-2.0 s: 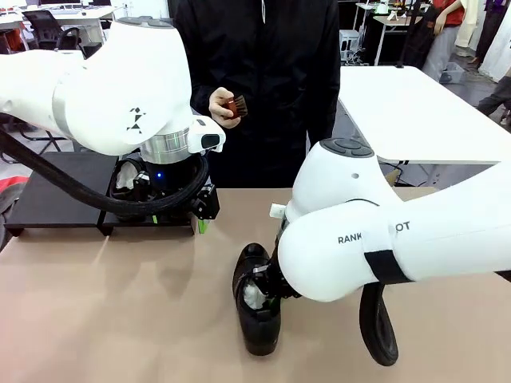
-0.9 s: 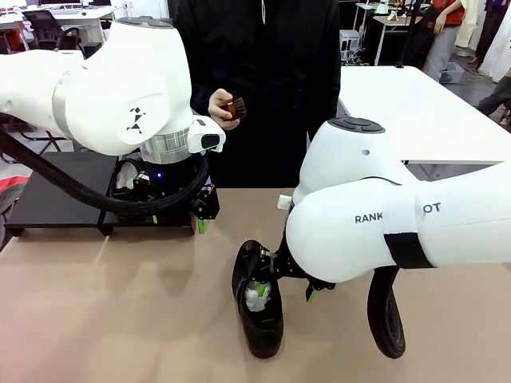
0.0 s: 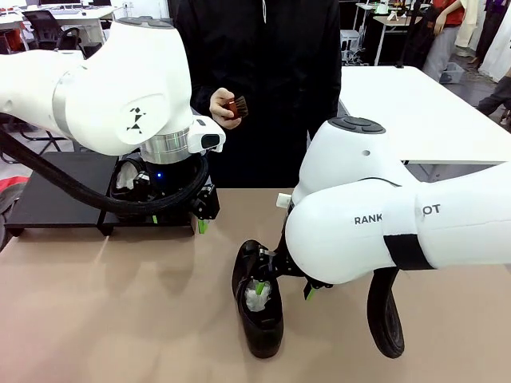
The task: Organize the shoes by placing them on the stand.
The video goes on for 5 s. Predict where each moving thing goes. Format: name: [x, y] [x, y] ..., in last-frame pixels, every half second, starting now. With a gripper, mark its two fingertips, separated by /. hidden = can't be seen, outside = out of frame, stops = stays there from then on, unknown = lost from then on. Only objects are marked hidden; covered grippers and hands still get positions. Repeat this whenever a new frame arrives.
robot's left gripper: [203, 229]/[162, 219] [210, 232]/[169, 222] [272, 264]/[221, 266] [303, 269]/[252, 275] [312, 284]/[267, 296] [319, 289]/[275, 299] [316, 293]/[275, 299] [306, 298]/[283, 301] [292, 300]/[289, 300] stops
robot's right gripper: [303, 299]/[257, 291] [377, 258]/[329, 239] [447, 230]/[401, 199] [437, 235]/[390, 206] stops

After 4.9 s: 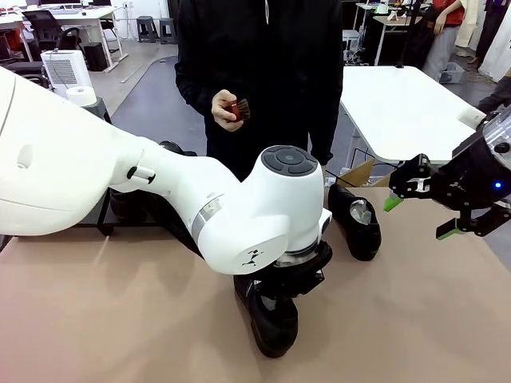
black leather shoe: [264, 298] [255, 281] [192, 239] [171, 225] [105, 164] [39, 141] [45, 148] [44, 154] [44, 160] [44, 166] [45, 171]
robot's left gripper: [290, 300]/[288, 300] [279, 285]/[277, 285] [201, 237]/[199, 237] [203, 243]/[201, 242] [115, 157]/[113, 157] [51, 149]/[49, 149] [63, 154]/[61, 153] [68, 158]/[66, 157] [56, 166]/[54, 166] [55, 172]/[54, 172] [58, 177]/[56, 176]

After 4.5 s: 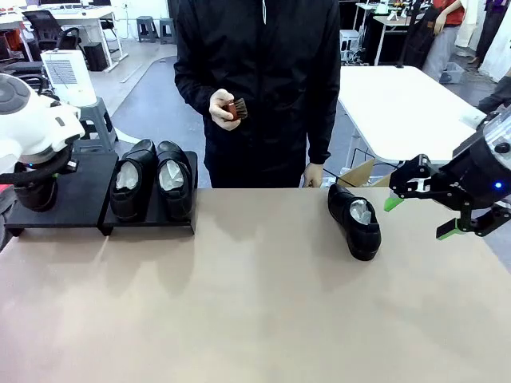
black leather shoe: [44, 166] [45, 171] [47, 177] stops
robot's left gripper: [55, 172]/[54, 172] [58, 177]/[56, 176] [61, 176]/[47, 173] [56, 161]/[22, 153] [60, 161]/[18, 152] [62, 161]/[20, 151] [79, 126]/[33, 116] [113, 184]/[77, 169] [105, 184]/[69, 169] stops
robot's right gripper: [438, 235]/[391, 206] [438, 235]/[391, 206] [438, 235]/[391, 206] [438, 235]/[391, 206] [438, 235]/[391, 206] [438, 235]/[391, 206] [438, 235]/[391, 206] [421, 216]/[376, 197] [416, 208]/[372, 192] [393, 211]/[352, 203] [366, 220]/[328, 215]

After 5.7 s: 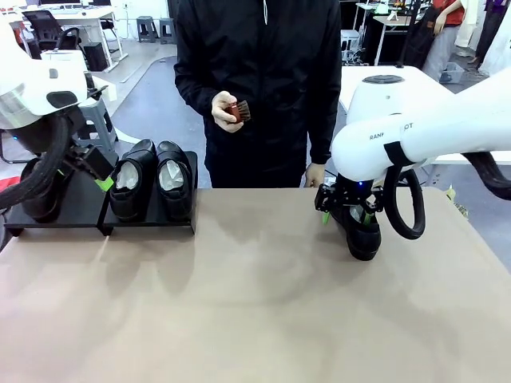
black leather shoe: [355, 222] [355, 222] [355, 222] [348, 220] [336, 218] [317, 241] [294, 281] [287, 292] stops
robot's right gripper: [361, 224]/[325, 221] [354, 222]/[325, 222] [347, 227]/[336, 226] [345, 227]/[344, 227] [333, 212]/[331, 211] [288, 269]/[286, 269] [277, 294]/[274, 294] [284, 291]/[260, 289] [304, 267]/[260, 254] stops

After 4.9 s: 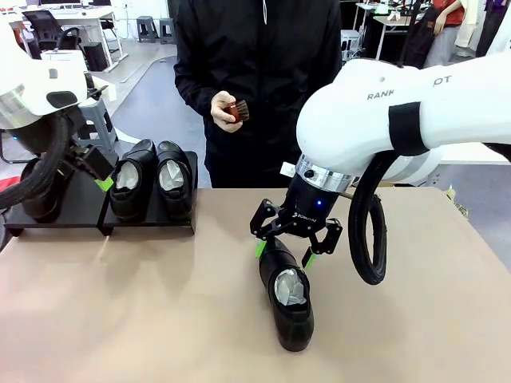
robot's left gripper: [107, 185]/[71, 170] [107, 185]/[71, 170] [114, 194]/[72, 182] [142, 228]/[92, 219] [209, 291]/[156, 285] [268, 300]/[217, 303] [290, 291]/[242, 288] [291, 296]/[245, 292] [288, 298]/[244, 297] [282, 307]/[250, 309] [278, 310]/[269, 311]
robot's right gripper: [302, 267]/[256, 254] [308, 256]/[263, 244] [423, 196]/[376, 189] [450, 216]/[407, 198] [449, 209]/[404, 195] stops

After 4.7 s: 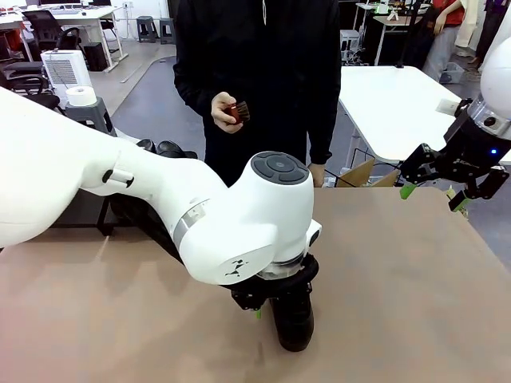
black leather shoe: [287, 293] [286, 290] [286, 286] [231, 234] [188, 193] [139, 167] [76, 136] [74, 158] [86, 167] [89, 171] [87, 176]
robot's left gripper: [282, 310]/[259, 311] [275, 310]/[273, 310] [274, 311]/[272, 311] [212, 235]/[210, 235] [160, 202]/[158, 202] [116, 173]/[114, 173] [47, 153]/[45, 153] [54, 178]/[52, 178] [63, 184]/[61, 184] [69, 188]/[67, 188] [66, 193]/[64, 193]

